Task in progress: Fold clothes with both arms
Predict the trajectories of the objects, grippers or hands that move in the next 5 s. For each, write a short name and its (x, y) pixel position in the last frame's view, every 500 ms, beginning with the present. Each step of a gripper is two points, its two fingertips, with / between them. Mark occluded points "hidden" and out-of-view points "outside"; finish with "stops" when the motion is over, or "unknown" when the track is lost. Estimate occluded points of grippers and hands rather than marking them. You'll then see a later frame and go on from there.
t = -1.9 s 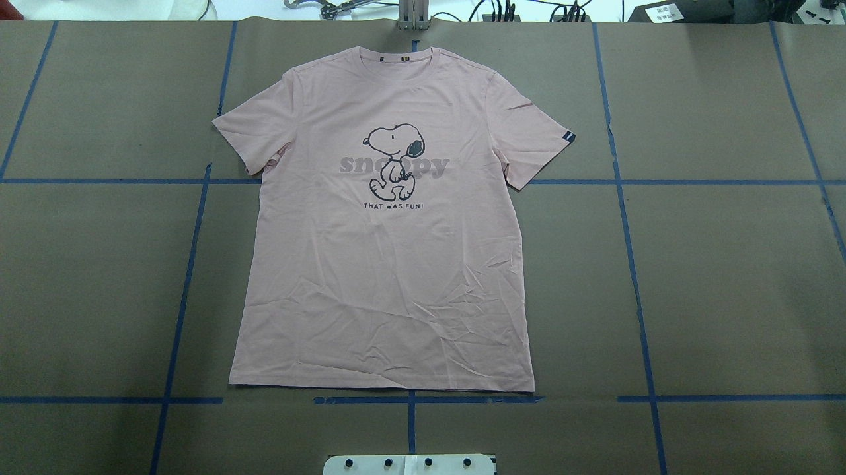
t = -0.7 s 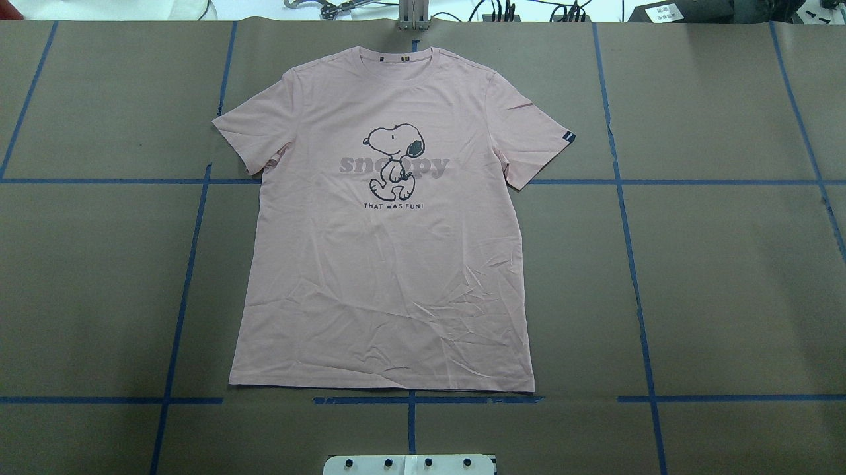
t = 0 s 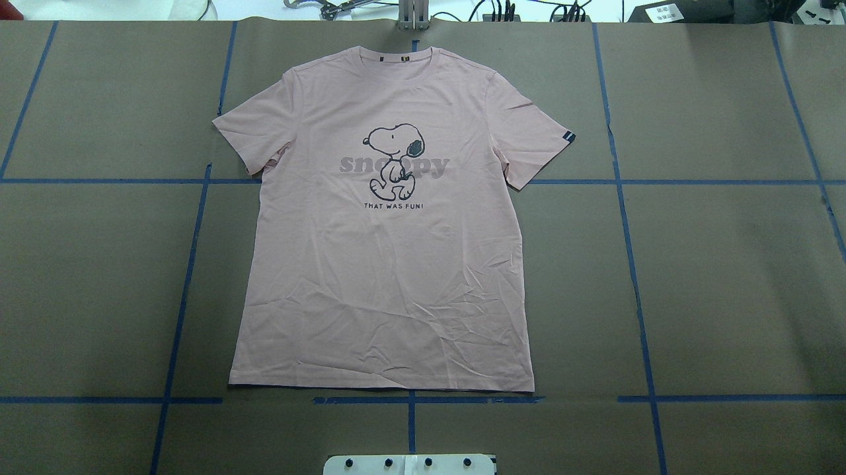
robot's right gripper: outside (754, 93)/(802, 97) (612, 107)/(653, 113) (574, 115)/(608, 120) (561, 130)/(590, 134) (557, 133)/(583, 136) (553, 133)/(577, 136) (555, 135)/(573, 138) (554, 130)/(554, 131) (487, 126)/(488, 126) (456, 130)/(457, 131)

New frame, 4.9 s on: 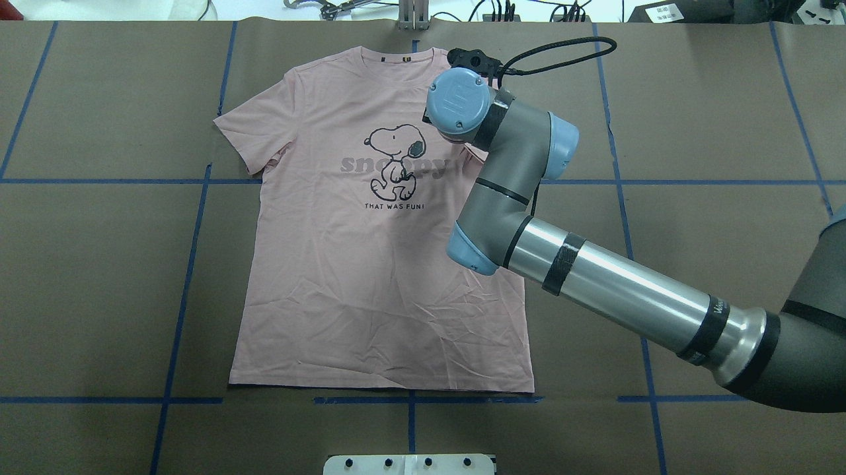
robot's left gripper: outside outside outside (60, 82)/(94, 94) (157, 96)/(183, 100) (210, 117)/(234, 119) (214, 122)/(236, 124) (217, 123)/(235, 124) (231, 118)/(231, 118) (268, 95)/(268, 95) (317, 102)/(318, 102)
robot's right gripper: (458, 130)/(459, 130) (452, 127)/(456, 128) (446, 104)/(485, 113) (536, 87)/(586, 87) (627, 101)/(673, 95) (639, 105)/(685, 98) stops

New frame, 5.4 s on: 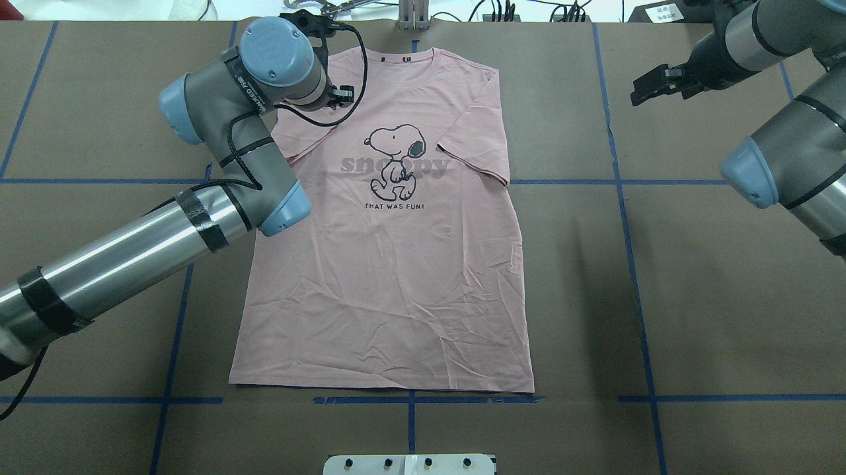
robot's left gripper: (313, 104)/(333, 106) (278, 126)/(325, 133) (252, 202)/(300, 208) (216, 293)/(263, 296) (218, 355)/(255, 354) (234, 372)/(251, 371) (232, 373)/(249, 372) (230, 374)/(248, 373) (231, 375)/(248, 374) (241, 374)/(242, 374) (242, 374)/(243, 374)
robot's right gripper: (630, 102)/(677, 96) (559, 149)/(608, 151) (483, 287)/(537, 294) (488, 363)/(544, 369) (497, 367)/(553, 373) (497, 367)/(553, 373) (497, 367)/(553, 373) (498, 366)/(554, 372) (498, 366)/(554, 371) (502, 365)/(555, 373) (512, 369)/(550, 377)

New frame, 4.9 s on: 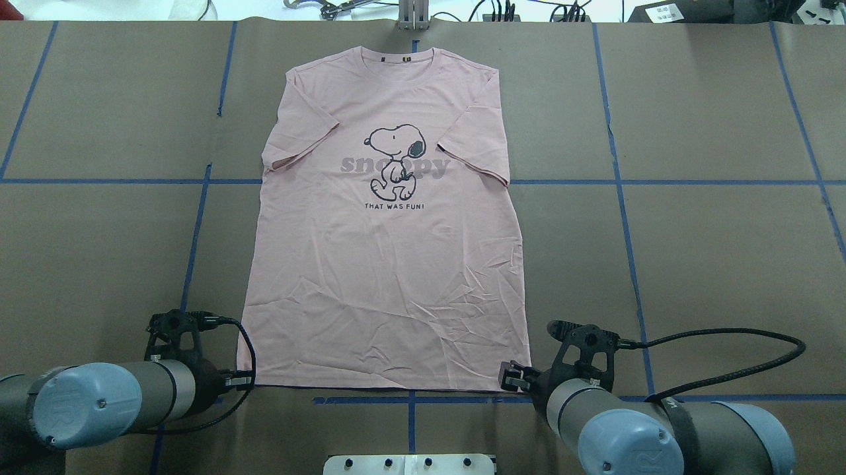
pink Snoopy T-shirt: (386, 227) (386, 227) (386, 227) (386, 227) (386, 227) (386, 227) (389, 235) (385, 315) (386, 307) (383, 247) (381, 237)
robot's left gripper: (242, 374)/(243, 374) (244, 374)/(244, 374) (244, 373)/(245, 373) (244, 373)/(245, 373) (244, 373)/(245, 373) (245, 373)/(246, 373) (241, 380)/(242, 380) (185, 426)/(186, 426) (203, 386)/(204, 386) (226, 235)/(227, 235) (233, 169)/(233, 169)
robot's right gripper: (512, 367)/(550, 375) (514, 375)/(547, 381) (513, 379)/(542, 384) (515, 381)/(541, 386) (518, 382)/(538, 386) (526, 382)/(527, 382) (533, 376)/(534, 376) (589, 398)/(590, 399) (588, 364)/(589, 365) (529, 228)/(530, 228) (503, 178)/(504, 178)

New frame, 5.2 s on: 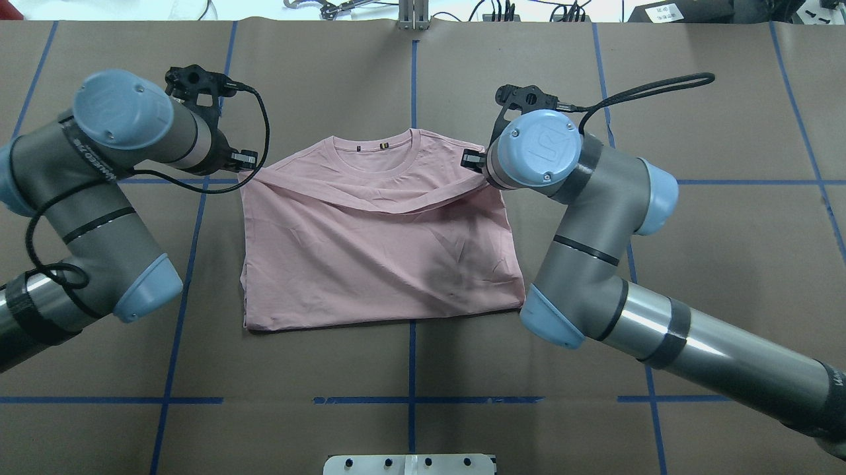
pink Snoopy T-shirt: (381, 234) (377, 230) (377, 230) (377, 230) (377, 230) (377, 230) (377, 230) (377, 230) (376, 229) (369, 226) (362, 222)
robot's left gripper: (237, 166)/(237, 166) (240, 167)/(241, 167) (240, 168)/(241, 168) (240, 169)/(241, 169) (241, 168)/(242, 169) (224, 165)/(256, 171) (199, 216)/(240, 220) (228, 284)/(259, 283) (233, 301)/(261, 300) (238, 307)/(258, 307) (244, 309)/(244, 309)
robot's right gripper: (493, 173)/(494, 173) (498, 171)/(498, 171) (506, 164)/(507, 164) (505, 157)/(505, 157) (508, 154)/(510, 155) (508, 159)/(535, 162) (523, 174)/(571, 177) stops

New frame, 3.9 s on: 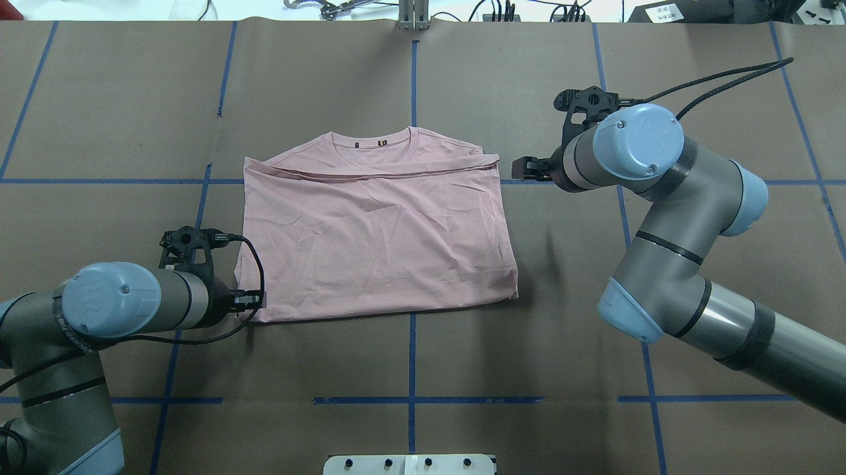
pink Snoopy T-shirt: (377, 230) (370, 226) (363, 223) (355, 219) (338, 202) (320, 185) (303, 169) stops
robot's left gripper: (233, 300)/(262, 299) (238, 306)/(258, 306) (246, 311)/(247, 311) (208, 237)/(209, 237) (203, 117)/(204, 117) (183, 86)/(184, 87) (169, 73)/(204, 90) (171, 70)/(214, 87) stops
robot's right gripper: (523, 176)/(572, 179) (524, 176)/(573, 180) (525, 177)/(573, 180) (525, 177)/(574, 181) (526, 176)/(575, 180) (524, 174)/(572, 179) (466, 166)/(510, 178) (399, 169)/(432, 179) (395, 179)/(421, 184) stops

